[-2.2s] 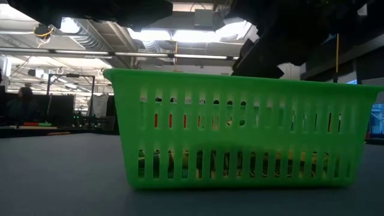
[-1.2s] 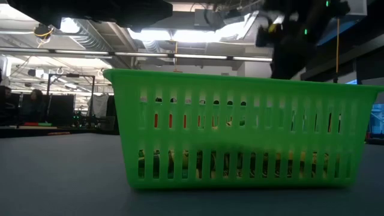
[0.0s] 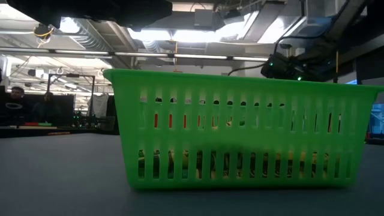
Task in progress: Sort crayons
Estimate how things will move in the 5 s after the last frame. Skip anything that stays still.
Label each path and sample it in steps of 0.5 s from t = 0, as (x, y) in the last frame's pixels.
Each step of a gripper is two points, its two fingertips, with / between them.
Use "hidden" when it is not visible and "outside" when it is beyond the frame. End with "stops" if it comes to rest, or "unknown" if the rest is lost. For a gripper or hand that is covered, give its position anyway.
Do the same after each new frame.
yellow crayon: hidden hidden hidden hidden hidden (241, 58) (222, 62) (202, 91) (207, 125) (223, 123) (223, 123)
robot's right gripper: (260, 130)/(267, 130) (252, 139)/(259, 138) (258, 142)/(259, 142) (271, 137)/(271, 137) (275, 107)/(275, 107) (257, 62)/(256, 63) (248, 45)/(246, 47) (247, 78)/(240, 84) (310, 54)/(296, 65) outside outside

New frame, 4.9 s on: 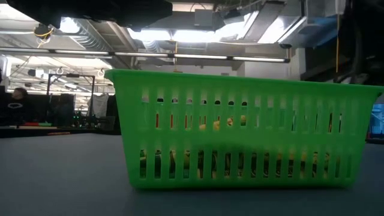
robot's right gripper: outside outside outside outside outside outside (369, 107)/(369, 107) (365, 110)/(365, 110) (366, 126)/(366, 126) (372, 135)/(372, 135) (370, 136)/(370, 136)

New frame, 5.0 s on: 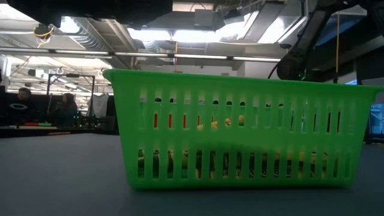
robot's right gripper: (370, 136)/(370, 136) (370, 132)/(370, 132) (371, 142)/(371, 142) (372, 142)/(372, 142) (372, 136)/(372, 136) (380, 140)/(380, 140) outside outside outside outside outside

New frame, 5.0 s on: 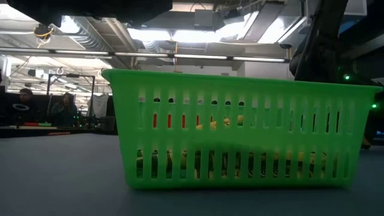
robot's right gripper: outside outside outside outside (317, 104)/(317, 104) (271, 115)/(271, 114) (270, 134)/(267, 131) (266, 140)/(264, 139) (264, 134)/(264, 134) (256, 102)/(256, 102) (251, 44)/(250, 45)

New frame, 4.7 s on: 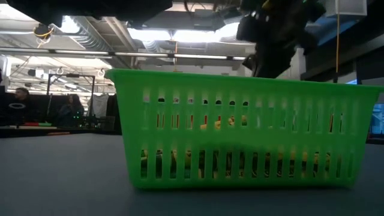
robot's left gripper: (173, 3)/outside (165, 23)/(161, 15) (159, 35)/(155, 29) (163, 49)/(162, 42) (141, 73)/(144, 71) (135, 89)/(142, 86) (135, 88)/(142, 86) (125, 94)/(137, 85) (114, 96)/(127, 91) (131, 91)/(143, 89) (94, 110)/(103, 112)
robot's right gripper: (251, 87)/(251, 87) (253, 19)/(252, 20) (240, 26)/(228, 37) (297, 0)/(260, 31) (316, 44)/(282, 60) (302, 86)/(280, 87) (293, 81)/(274, 82) (293, 85)/(274, 85) (292, 85)/(273, 85) (292, 90)/(274, 88) (285, 106)/(272, 98)

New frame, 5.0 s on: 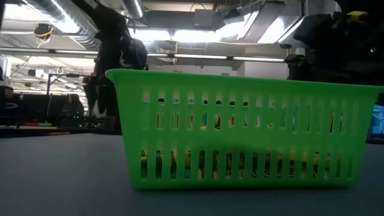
robot's left gripper: (94, 110)/(103, 112) (75, 113)/(73, 116) (72, 124)/(65, 126) (70, 129)/(61, 130) (65, 132)/(56, 132) (61, 130)/(53, 128) (62, 129)/(54, 130) (61, 130)/(52, 133) (65, 118)/(54, 124) (70, 124)/(59, 131) (67, 126)/(56, 132)
robot's right gripper: (285, 106)/(272, 98) (286, 122)/(274, 112) (284, 126)/(273, 117) (280, 121)/(270, 113) (272, 118)/(264, 111) (273, 119)/(264, 111) (273, 119)/(264, 111) (273, 119)/(264, 111) (271, 117)/(263, 109) stops

